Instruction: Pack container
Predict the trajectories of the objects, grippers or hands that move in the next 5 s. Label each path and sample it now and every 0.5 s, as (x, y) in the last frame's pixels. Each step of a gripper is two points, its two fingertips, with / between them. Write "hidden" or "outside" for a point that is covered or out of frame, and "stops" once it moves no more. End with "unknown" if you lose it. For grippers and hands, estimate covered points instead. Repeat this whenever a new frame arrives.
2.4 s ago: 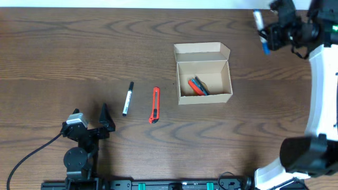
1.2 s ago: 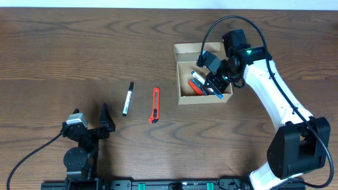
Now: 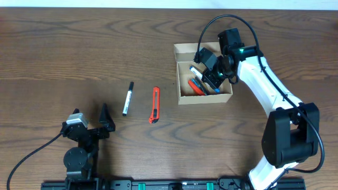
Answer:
robot's left gripper: (77, 110)/(104, 106) (77, 110)/(104, 106) (77, 110)/(104, 106) (77, 110)/(104, 106) (77, 110)/(104, 106) (77, 110)/(104, 106) (77, 110)/(104, 106) (80, 108)/(107, 106) (38, 137)/(85, 142) (65, 126)/(108, 144) (72, 98)/(106, 106)
robot's right gripper: (204, 79)/(204, 79) (202, 86)/(202, 86) (196, 92)/(208, 80) (194, 72)/(209, 57) (208, 47)/(231, 34) (273, 54)/(306, 53) (299, 59)/(333, 67) (296, 58)/(329, 67) stops

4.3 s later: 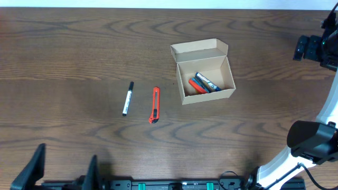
robot's left gripper: (43, 145)/(93, 158) (68, 105)/(106, 118) (65, 92)/(98, 90) (84, 82)/(112, 80) (101, 86)/(127, 87) (110, 76)/(136, 79) (113, 80)/(137, 83) (109, 93)/(132, 93) (110, 98)/(133, 98) (118, 101)/(141, 103) (119, 100)/(141, 102)

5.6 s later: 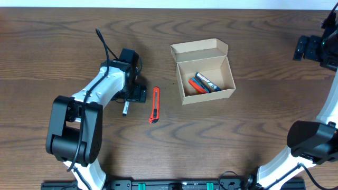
black and white marker: (128, 99) (128, 99) (128, 99) (128, 99) (128, 99) (131, 95) (153, 75) (190, 69) (196, 65) (202, 66) (204, 73)
robot's left gripper: (119, 98)/(141, 100) (119, 100)/(141, 103) (119, 100)/(142, 102) (120, 98)/(142, 101) (129, 99)/(130, 99) (127, 102)/(128, 102) (153, 67)/(154, 67) (192, 66)/(193, 67) (201, 58)/(202, 58) (203, 64)/(204, 65) (207, 74)/(207, 74)

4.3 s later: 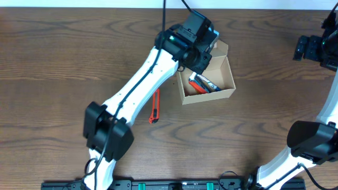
black and white marker: (201, 64) (203, 70) (204, 77) (201, 83) (198, 83) stops
robot's left gripper: (203, 63)/(204, 63) (204, 69)/(204, 70) (205, 79)/(206, 79) (203, 83)/(204, 84) (200, 81)/(205, 84) (196, 78)/(209, 87) (200, 53)/(214, 64) (141, 47)/(159, 54) (128, 39)/(150, 41) (136, 70)/(155, 73) (132, 86)/(151, 88)

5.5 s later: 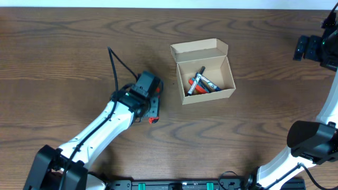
red utility knife: (155, 106) (155, 106) (155, 106) (155, 106) (155, 106) (156, 103) (159, 91) (163, 80) (169, 71) (187, 73) (201, 74)
robot's left gripper: (142, 107)/(156, 109) (144, 114)/(158, 116) (150, 105)/(163, 107) (150, 108)/(162, 110) (148, 107)/(161, 110) (148, 108)/(161, 111) (153, 108)/(156, 109) (154, 105)/(156, 105) (169, 66)/(171, 66) (199, 65)/(200, 66) (203, 74)/(204, 75)

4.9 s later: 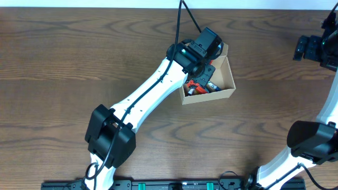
black and white marker: (196, 81) (196, 81) (194, 81) (191, 82) (187, 83) stops
red utility knife: (201, 74) (201, 79) (201, 81) stops
robot's left gripper: (202, 73)/(204, 74) (202, 81)/(204, 82) (202, 81)/(204, 82) (200, 87)/(204, 89) (198, 74)/(209, 82) (191, 38)/(206, 47) (71, 5)/(96, 5) (91, 25)/(102, 23) (120, 41)/(129, 39) (137, 46)/(141, 44) (151, 49)/(152, 49)
robot's right gripper: (296, 58)/(329, 67) (296, 58)/(329, 67) (296, 58)/(329, 67) (296, 58)/(329, 67) (296, 58)/(329, 67) (296, 58)/(329, 67) (283, 47)/(311, 59) (250, 35)/(273, 46) (246, 33)/(268, 43) (237, 43)/(252, 53) (238, 42)/(243, 47)

